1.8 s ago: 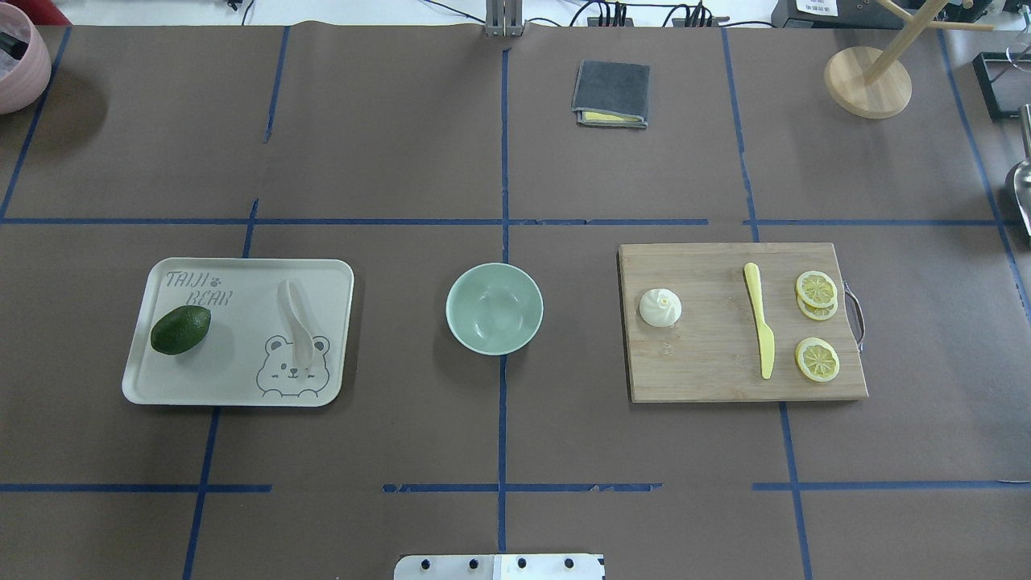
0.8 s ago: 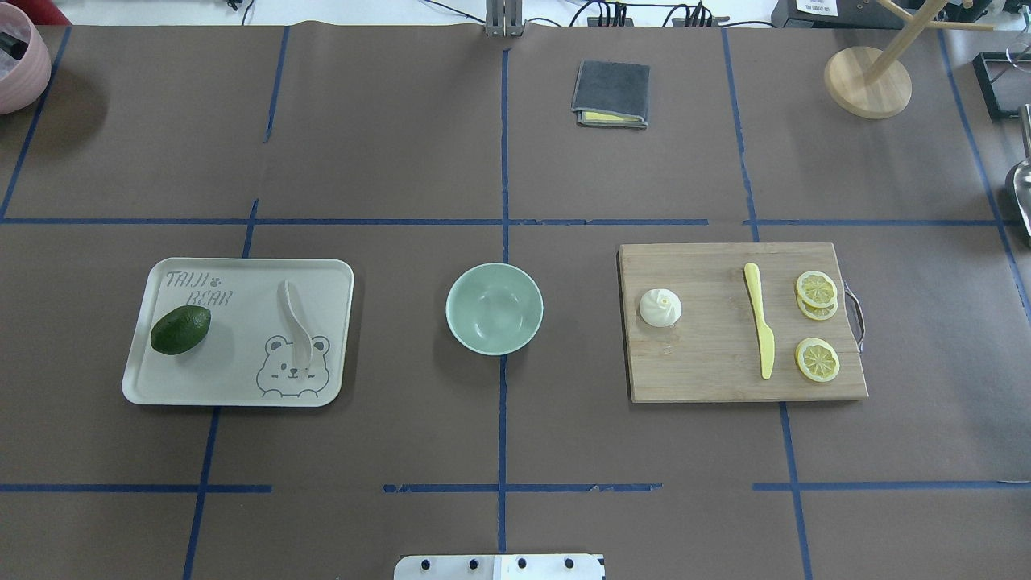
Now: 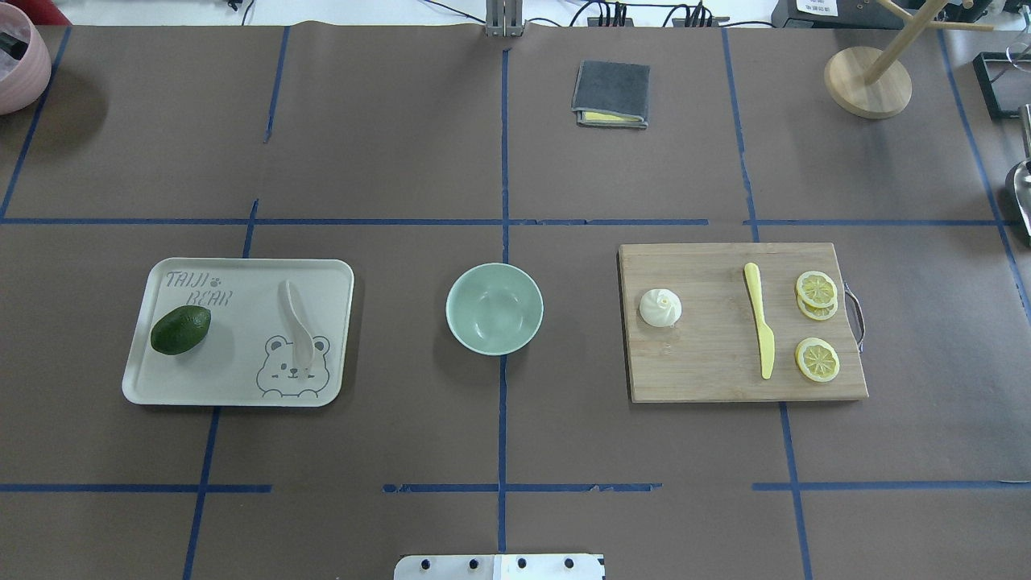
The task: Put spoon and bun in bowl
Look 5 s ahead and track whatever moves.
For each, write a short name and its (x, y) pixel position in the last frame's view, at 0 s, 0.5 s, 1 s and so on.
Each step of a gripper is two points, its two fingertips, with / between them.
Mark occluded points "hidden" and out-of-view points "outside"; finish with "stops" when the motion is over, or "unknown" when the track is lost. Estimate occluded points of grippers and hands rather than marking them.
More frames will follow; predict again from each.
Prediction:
white ceramic spoon: (300, 325) (300, 325) (300, 325) (300, 325) (300, 325) (300, 325) (300, 324) (301, 322) (334, 311) (409, 289) (459, 290)
robot's left gripper: outside (36, 128)/(86, 151) (99, 202)/(158, 208) (166, 254)/(214, 247) (247, 297)/(292, 286) (261, 313)/(303, 302) (275, 311)/(311, 302) (293, 306)/(298, 305) (312, 294)/(316, 293) (391, 270)/(395, 268) (463, 259)/(468, 257)

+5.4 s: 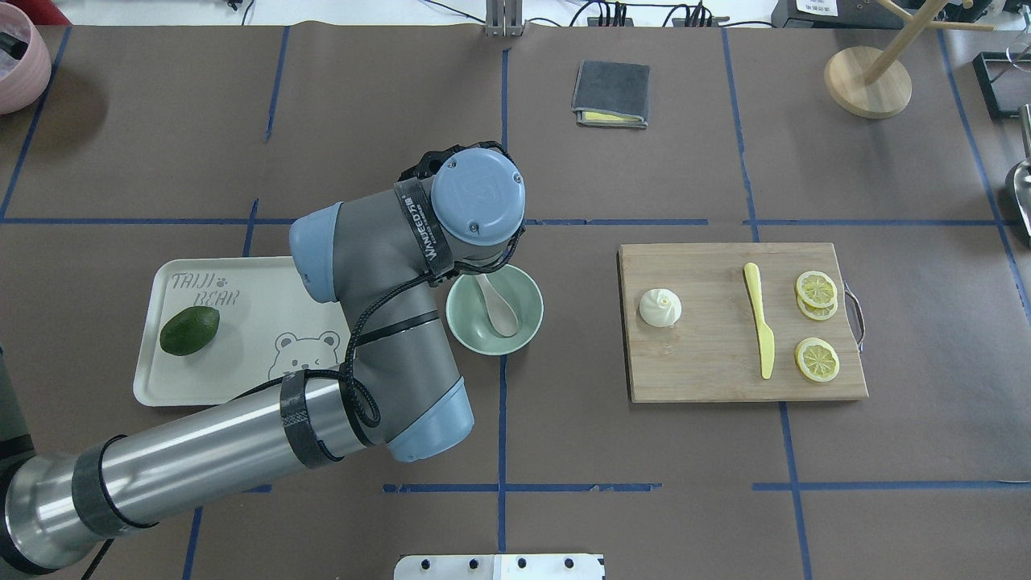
white bun: (659, 308) (659, 308) (659, 308) (659, 308) (659, 308) (659, 308) (659, 308) (659, 308) (643, 299) (623, 289) (542, 296)
robot's left gripper: (457, 267)/(480, 255) (387, 269)/(453, 255) (211, 162)/(281, 184) outside outside outside stops
robot's right gripper: outside outside (998, 148)/outside (887, 138)/(942, 121) (774, 168)/(839, 151) (680, 260)/(743, 244) (644, 304)/(698, 288) (645, 316)/(691, 301) (661, 313)/(672, 309) (630, 296)/(637, 294) (539, 282)/(544, 281)

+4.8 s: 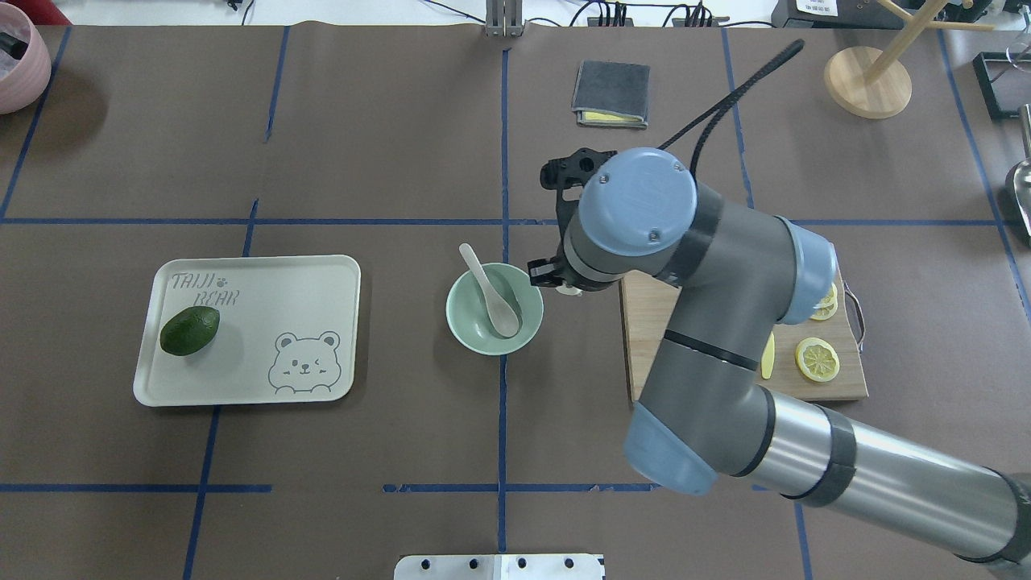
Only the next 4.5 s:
white bun: (572, 279) (506, 318) stops
robot's right gripper: (570, 280)/(576, 279) (511, 302)/(519, 301) (492, 289)/(540, 279) (619, 179)/(680, 157) (864, 107)/(921, 75) outside outside outside stops

